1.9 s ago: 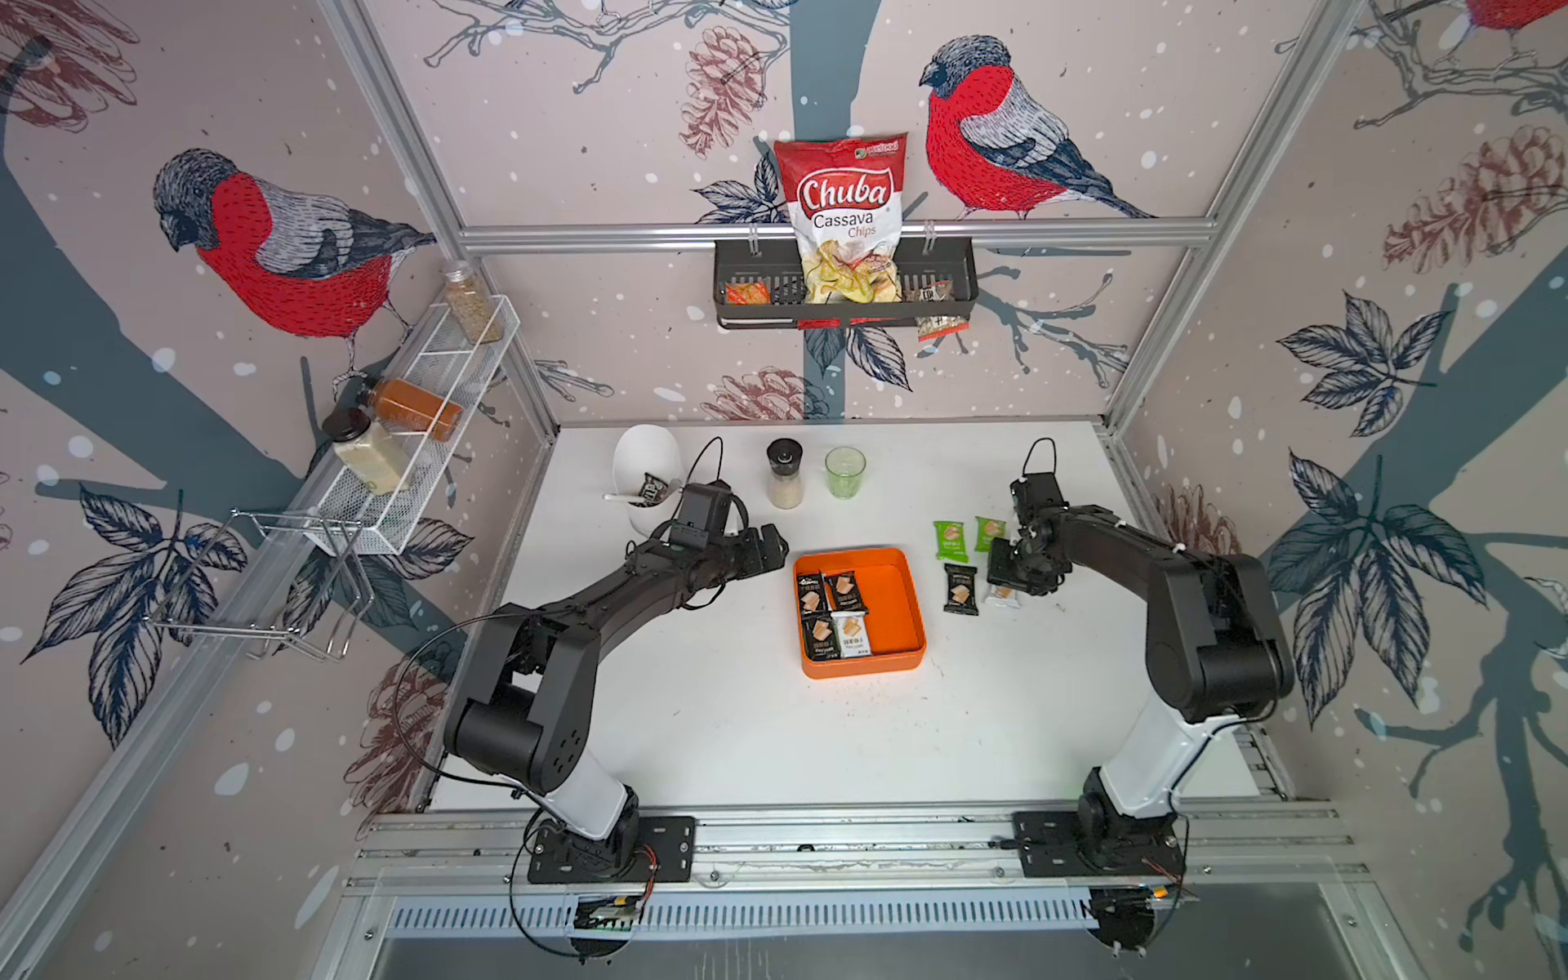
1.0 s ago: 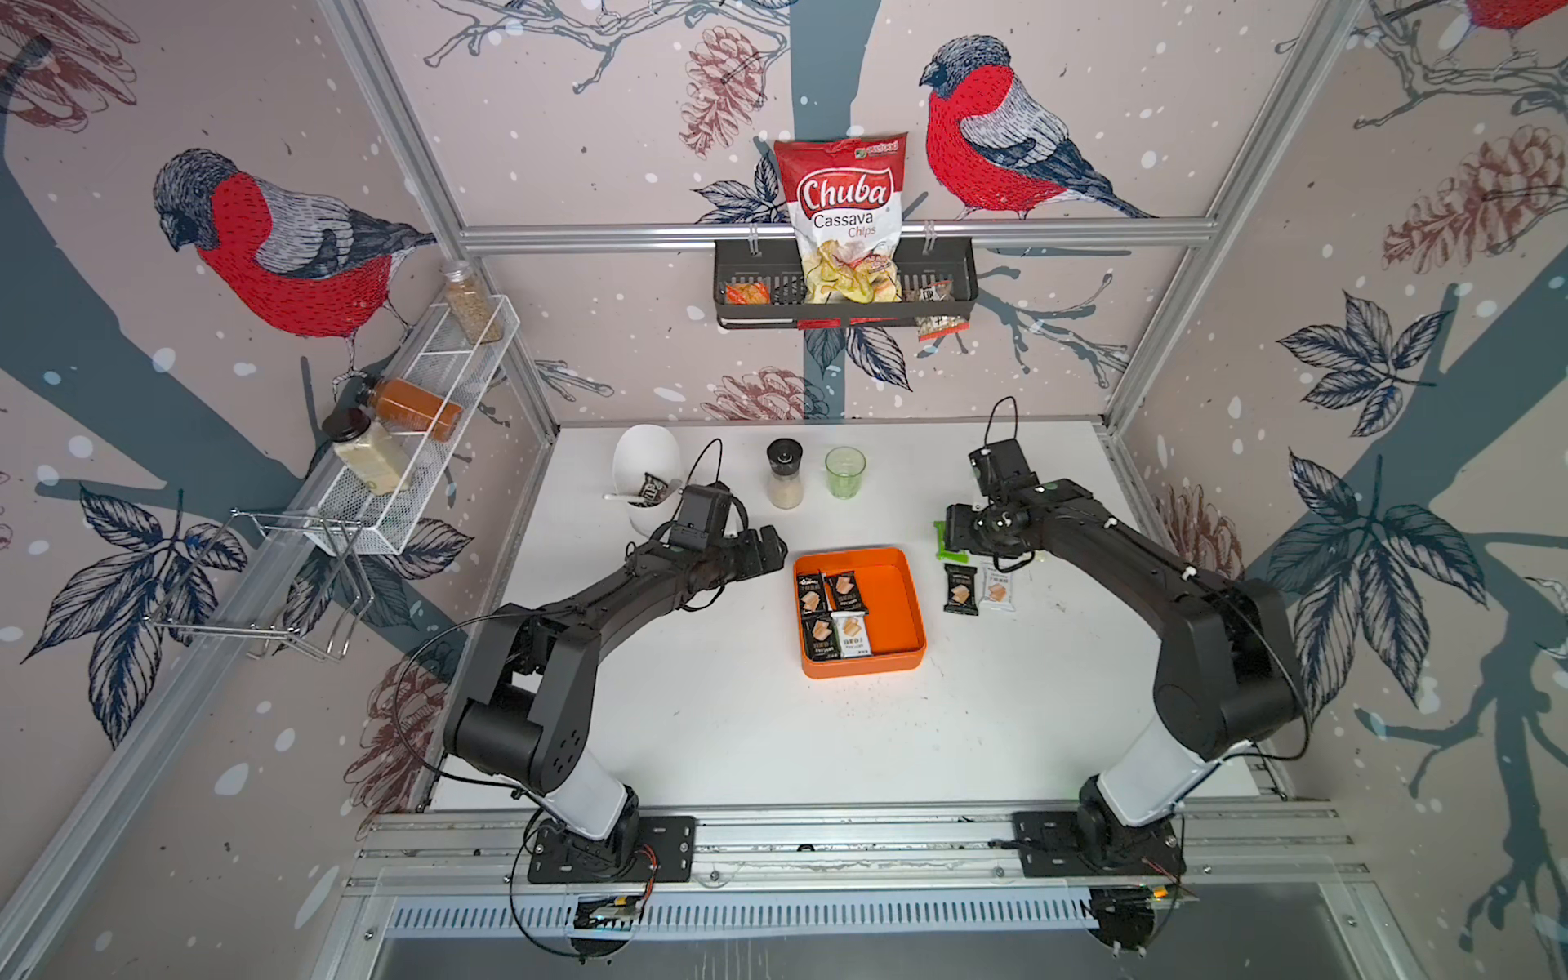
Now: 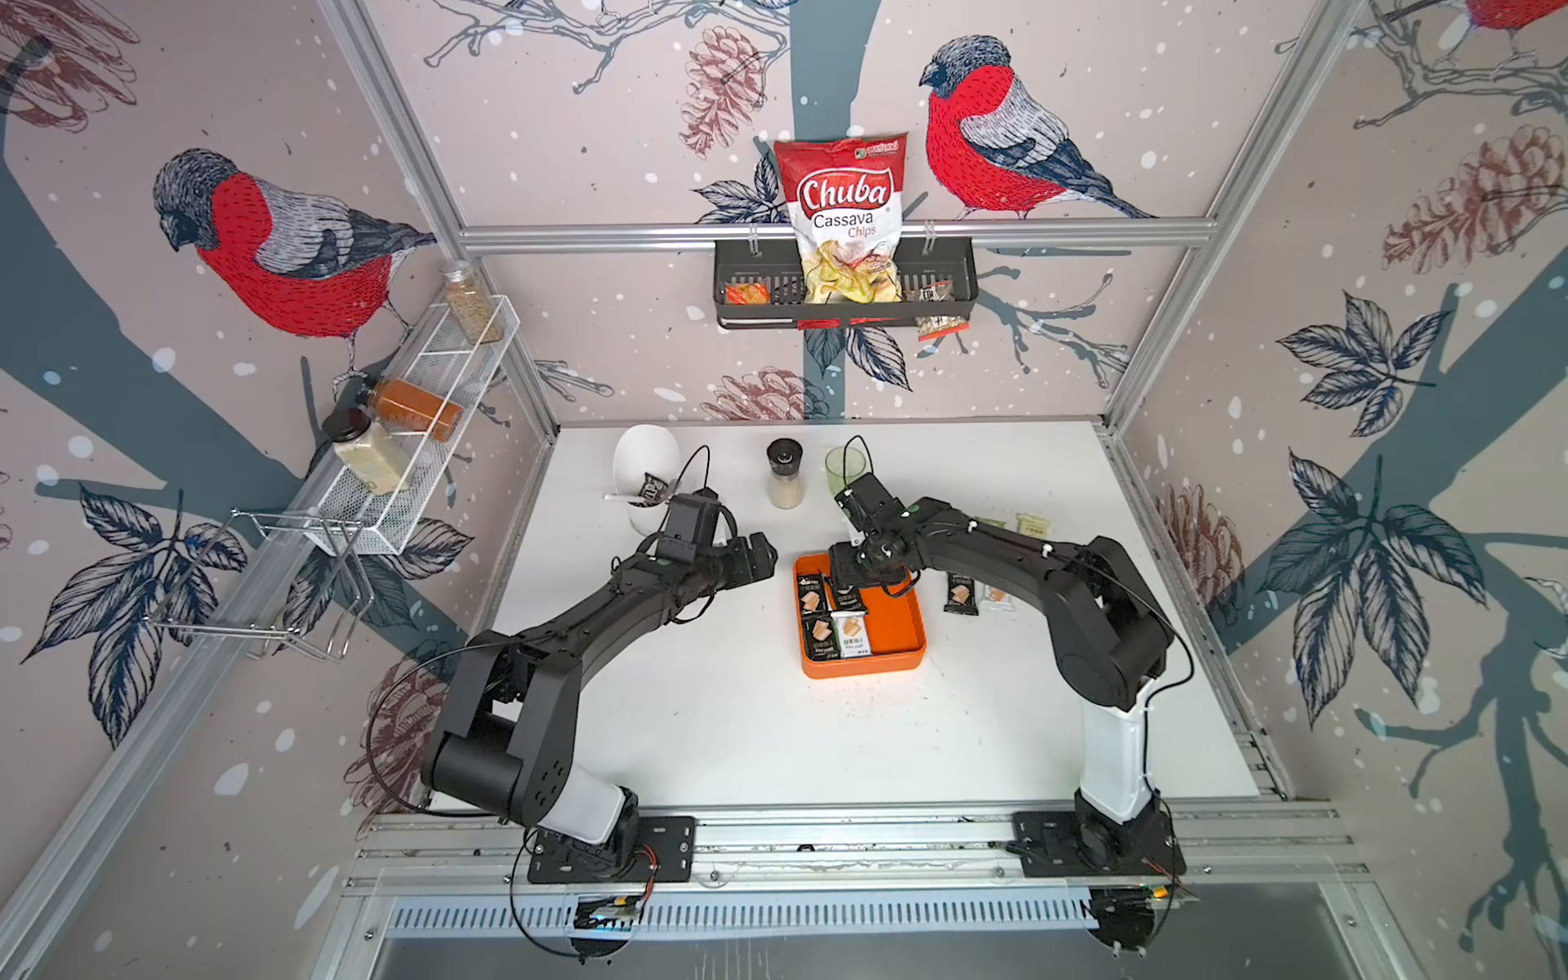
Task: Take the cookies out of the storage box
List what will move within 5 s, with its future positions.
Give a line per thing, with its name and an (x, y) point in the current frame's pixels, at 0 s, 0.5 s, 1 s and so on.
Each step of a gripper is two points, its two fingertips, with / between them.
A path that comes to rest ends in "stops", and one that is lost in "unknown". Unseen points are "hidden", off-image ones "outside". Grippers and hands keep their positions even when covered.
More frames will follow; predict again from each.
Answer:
black cookie packet: (843, 590) (843, 590) (843, 590) (845, 590) (853, 585) (878, 578) (960, 581) (995, 584) (1030, 587) stops
robot's left gripper: (729, 569)/(776, 555) (723, 573)/(769, 557) (721, 573)/(768, 557) (720, 573)/(767, 557) (723, 574)/(769, 558) (731, 561)/(776, 546) (744, 550)/(790, 536) (746, 554)/(792, 540) (734, 566)/(781, 553) (731, 568)/(779, 555) (761, 565)/(812, 554)
robot's right gripper: (830, 579)/(862, 576) (826, 592)/(859, 586) (830, 591)/(860, 585) (835, 590)/(857, 585) (838, 585)/(861, 580) (856, 573)/(878, 569) (943, 569)/(967, 572) (1033, 576)/(1057, 586) (1029, 573)/(1058, 584) (999, 537)/(1036, 547) (949, 518)/(985, 528)

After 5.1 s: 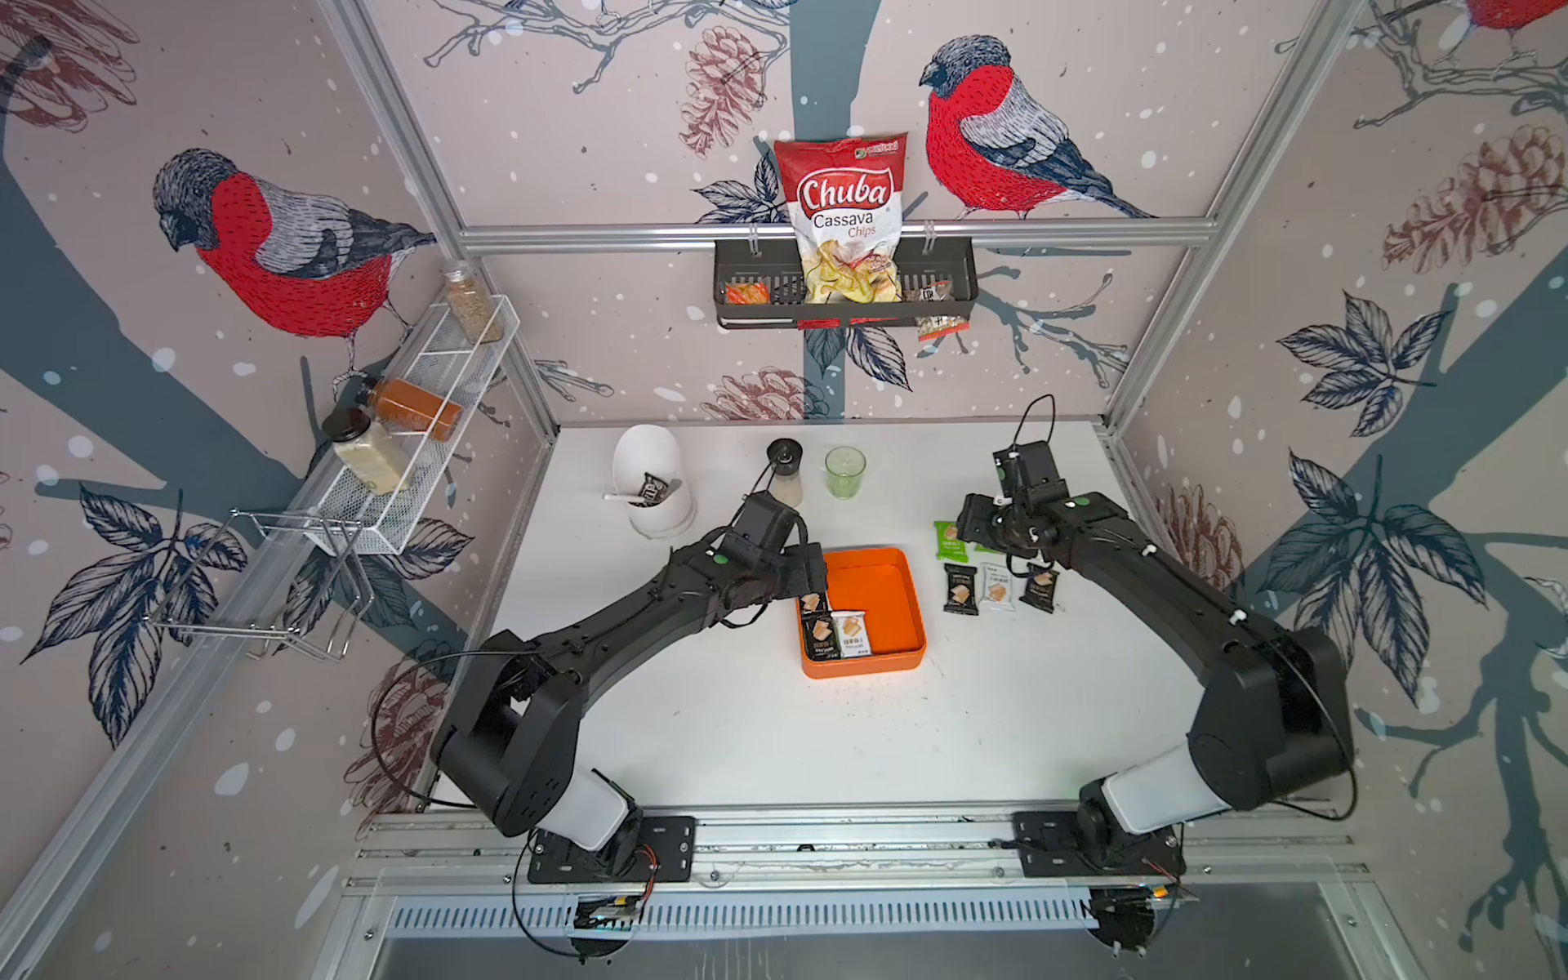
white cookie packet: (853, 635) (853, 635) (853, 635) (853, 635) (853, 635) (853, 635) (856, 625) (824, 598) (789, 572) (729, 561) (740, 554)
robot's left gripper: (773, 580)/(825, 569) (811, 593)/(854, 588) (836, 612)/(878, 615) (839, 630)/(877, 633) (837, 634)/(876, 636) (844, 634)/(870, 636) (852, 617)/(879, 619) (846, 596)/(871, 597) (779, 559)/(804, 558) (724, 555)/(748, 554) (728, 549)/(751, 549)
robot's right gripper: (959, 522)/(995, 532) (983, 542)/(1018, 556) (994, 545)/(1028, 559) (998, 551)/(1032, 565) (996, 552)/(1029, 566) (998, 551)/(1032, 565) (998, 551)/(1031, 565) (990, 545)/(1022, 560) (968, 514)/(999, 527) (961, 489)/(992, 503) (958, 486)/(989, 500)

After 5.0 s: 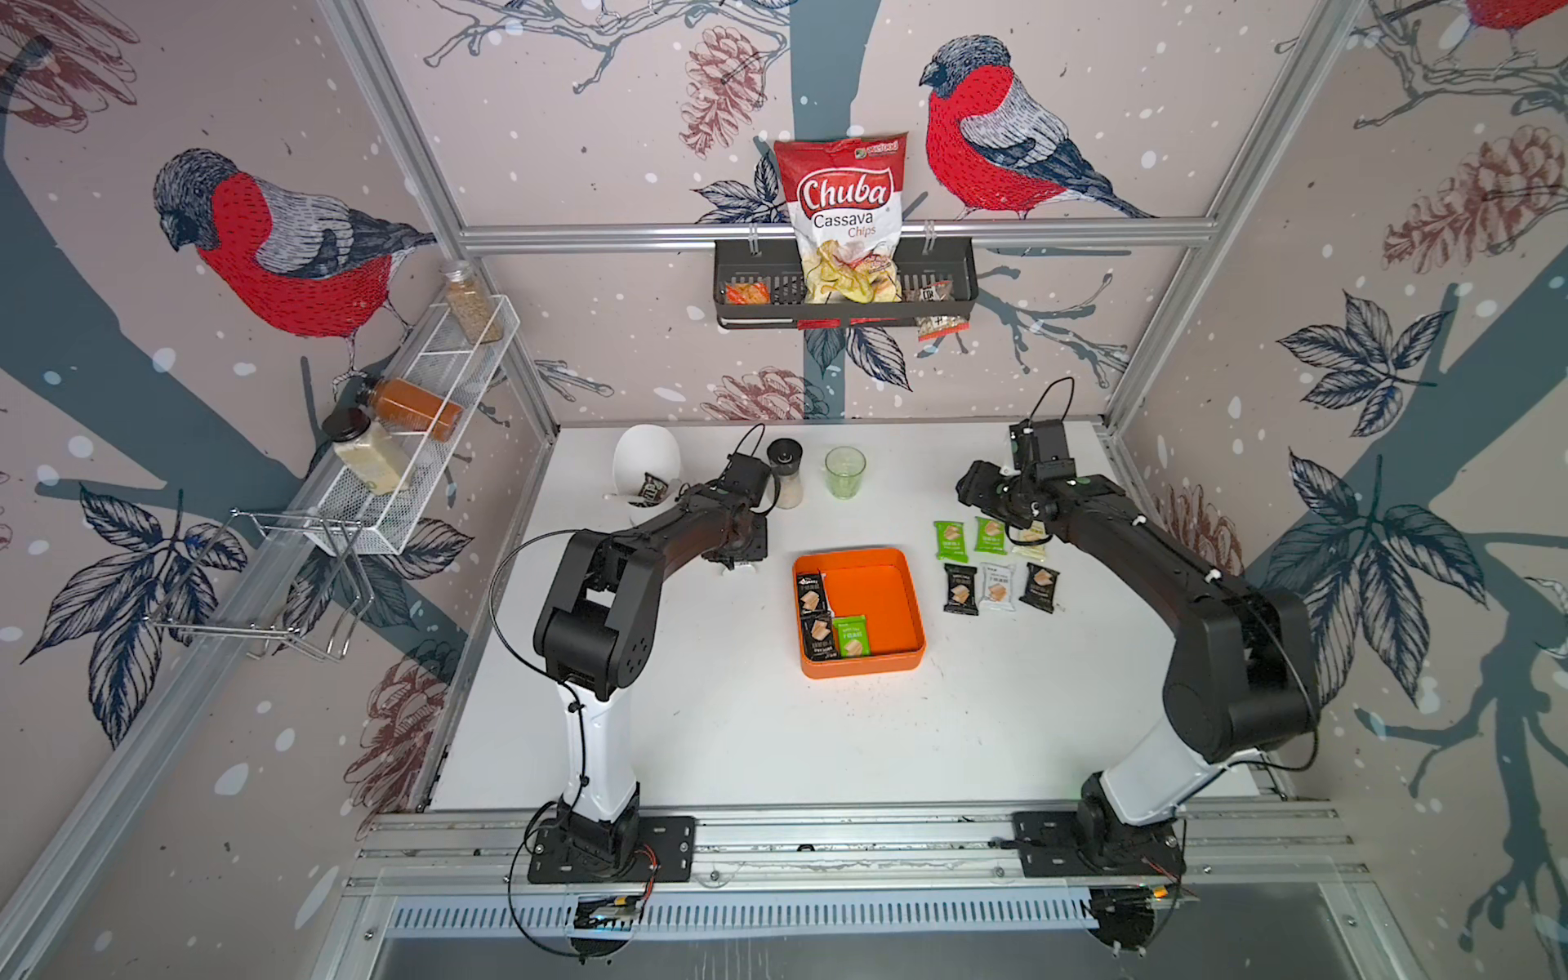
green cookie packet: (853, 637) (853, 637) (853, 637) (853, 637) (853, 637) (854, 637) (860, 637) (860, 637) (865, 630) (862, 598) (799, 576)
robot's left gripper: (728, 549)/(751, 549) (717, 542)/(757, 539) (778, 561)/(822, 557) (828, 610)/(873, 609) (840, 634)/(884, 635) (842, 635)/(886, 636) (844, 628)/(888, 632) (851, 633)/(884, 638) (859, 613)/(884, 617) (855, 581)/(880, 582) (782, 559)/(808, 557)
robot's right gripper: (958, 486)/(988, 500) (961, 493)/(992, 507) (965, 518)/(997, 532) (975, 546)/(1006, 560) (980, 543)/(1013, 557) (986, 542)/(1018, 556) (988, 543)/(1020, 558) (991, 542)/(1023, 557) (993, 540)/(1025, 555) (993, 540)/(1024, 554) (969, 530)/(1000, 543)

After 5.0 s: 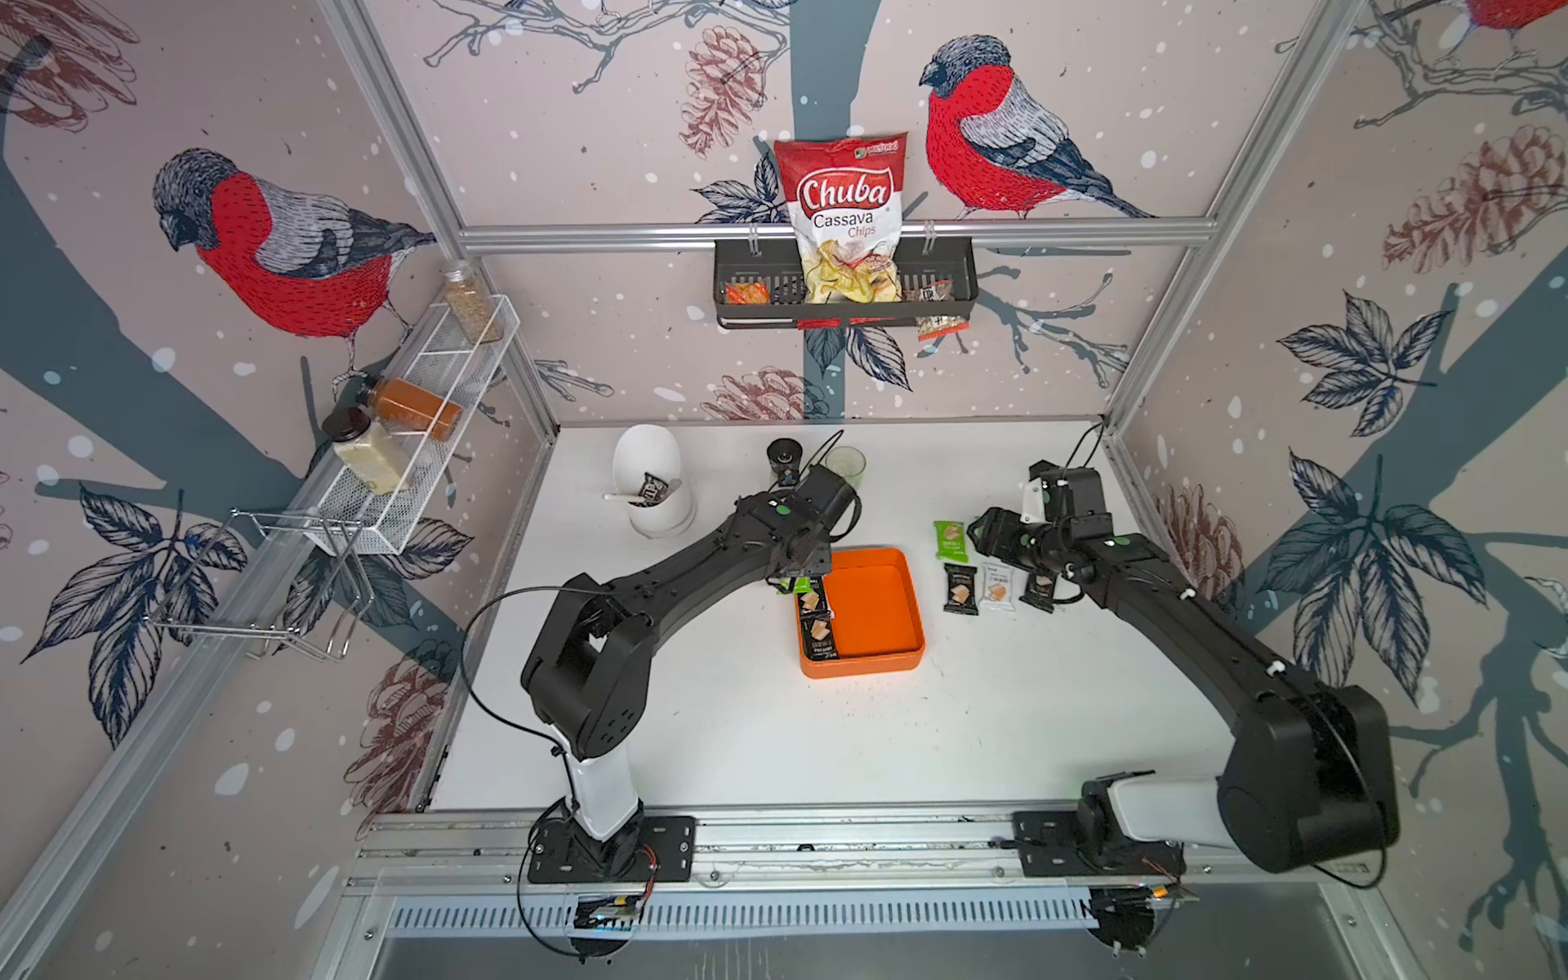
green cookie packet: (799, 576) (703, 603) (681, 593) (688, 588) hidden hidden (689, 588) hidden hidden hidden (689, 588)
robot's left gripper: (782, 559)/(807, 557) (692, 590)/(717, 586) (672, 580)/(696, 577) (667, 570)/(705, 564) (720, 563)/(759, 556) (801, 569)/(841, 563) (811, 588)/(850, 583) (807, 601)/(846, 599) (821, 589)/(860, 587) stops
robot's right gripper: (969, 530)/(1000, 543) (962, 515)/(993, 528) (953, 497)/(983, 512) (954, 499)/(985, 514) (970, 520)/(1002, 535) (976, 538)/(1007, 552) (984, 539)/(1014, 553) (989, 538)/(1019, 553) stops

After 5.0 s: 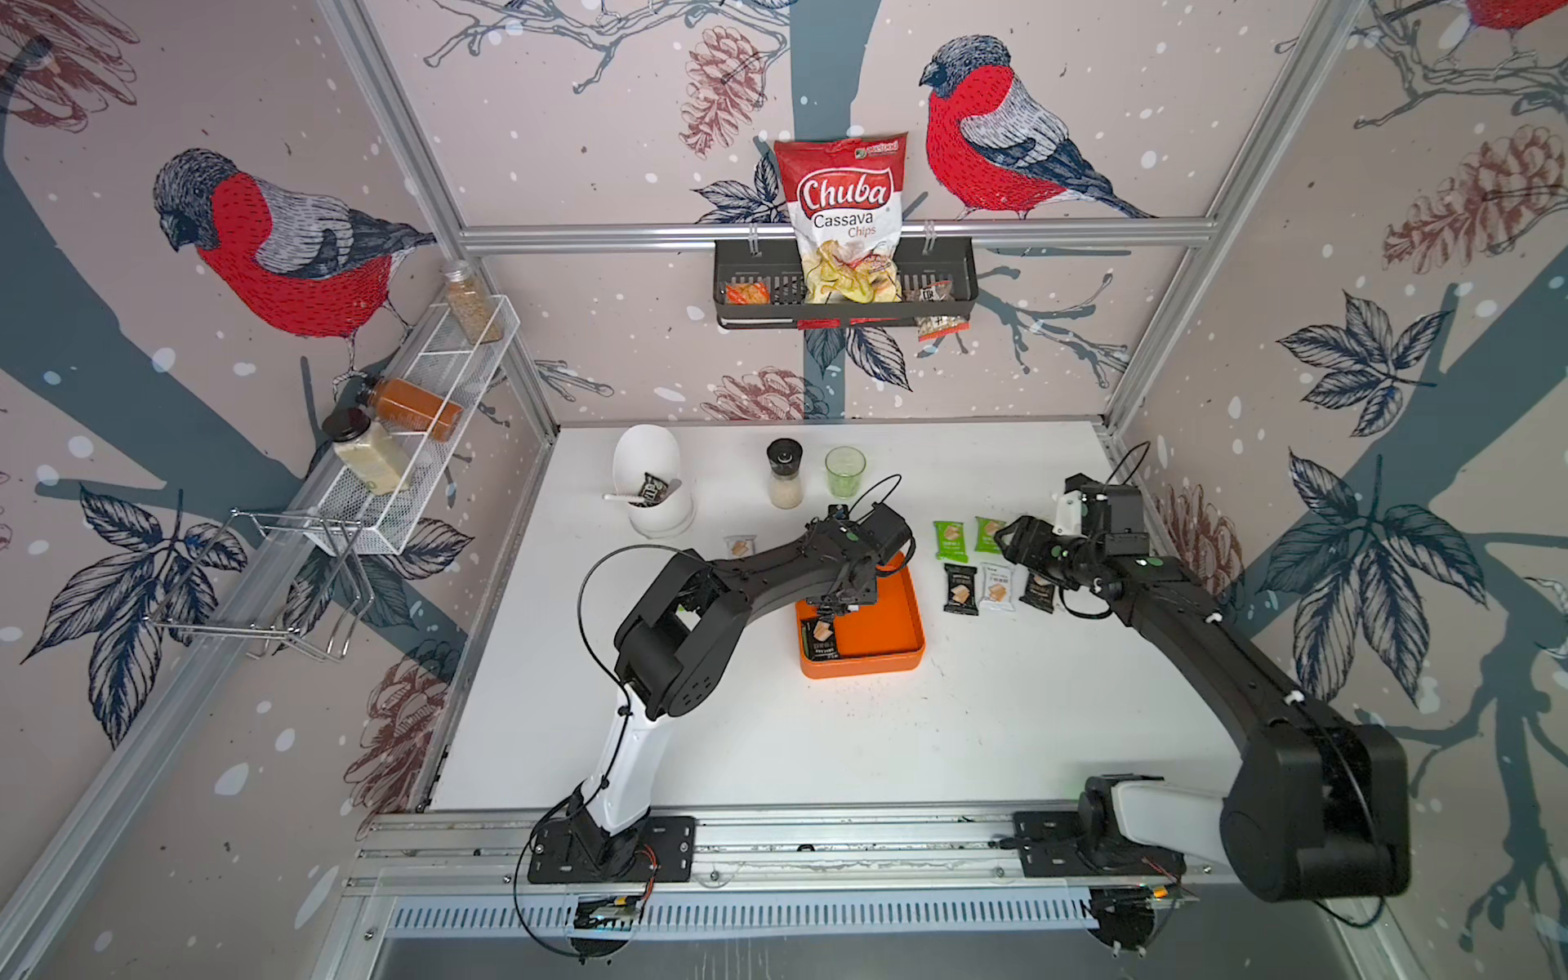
black cookie packet: (823, 595) (823, 595) (827, 583) (791, 581) (758, 604) stops
robot's left gripper: (820, 588)/(854, 588) (824, 588)/(847, 587) (828, 571)/(852, 570) (789, 557)/(814, 553) (747, 591)/(771, 586) (747, 612)/(770, 608) (745, 613)/(780, 606) (756, 572)/(794, 563) (807, 546)/(846, 539) (826, 570)/(863, 568) (816, 585)/(852, 585)

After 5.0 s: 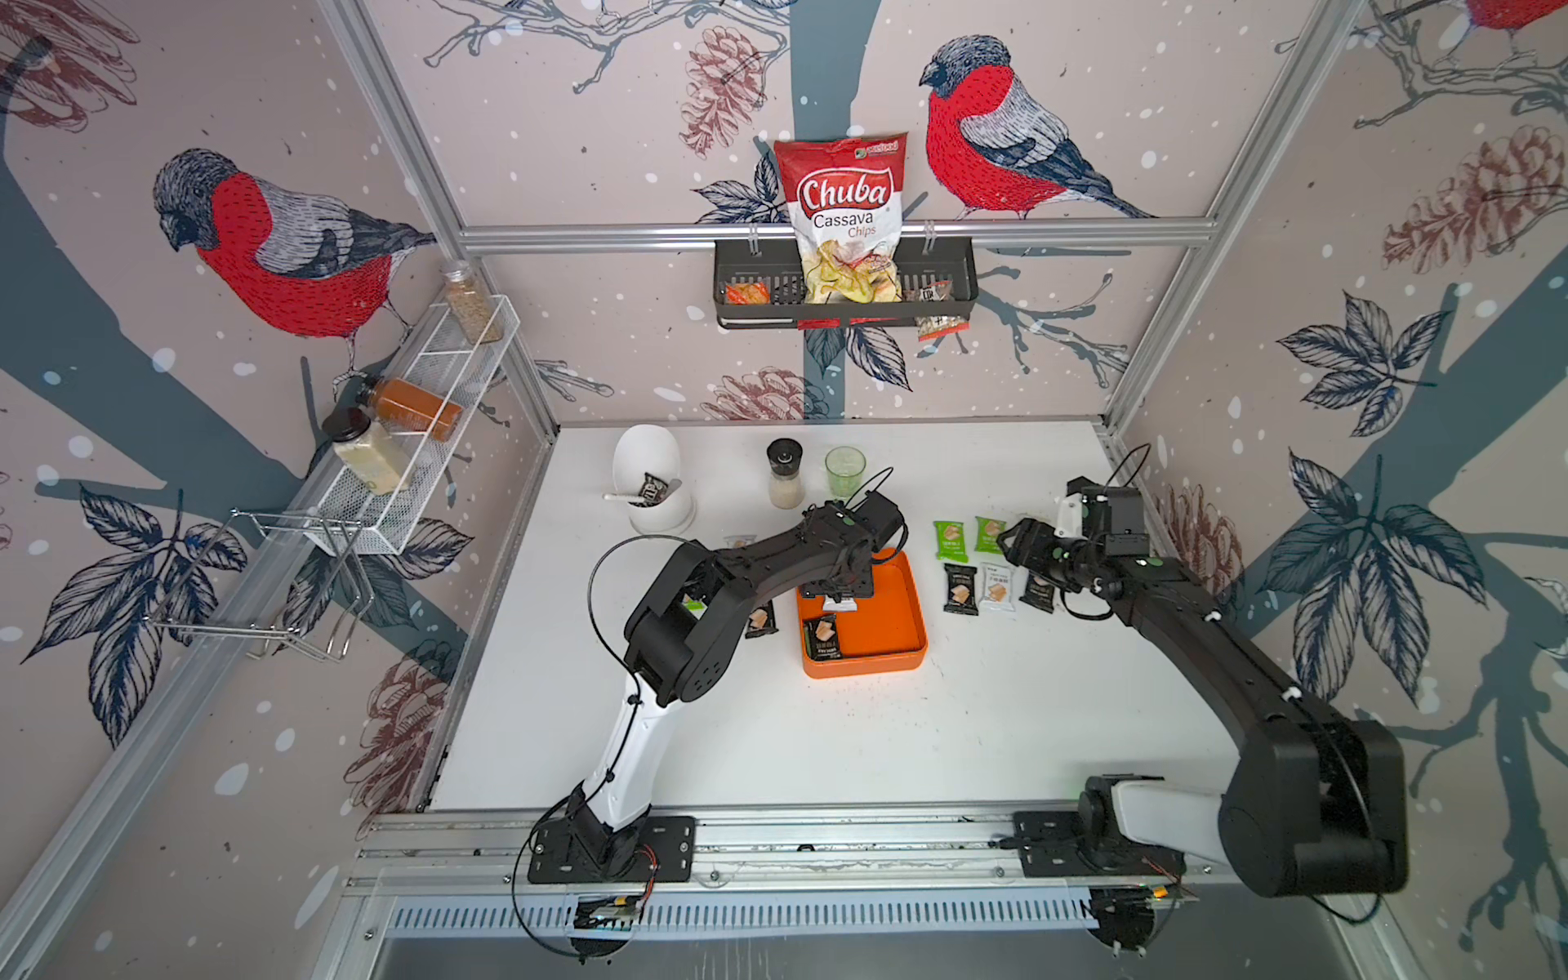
white cookie packet: (838, 588) (836, 590) (837, 590) (846, 587) (842, 595) (793, 617) (718, 641) (708, 648) stops
robot's left gripper: (816, 585)/(852, 585) (820, 587)/(849, 586) (825, 586)/(847, 585) (834, 580)/(856, 579) (834, 585)/(857, 582) (785, 606)/(809, 602) (710, 631)/(734, 624) (693, 648)/(717, 642) (691, 641)/(727, 632) (724, 589)/(760, 575) (798, 586)/(837, 578)

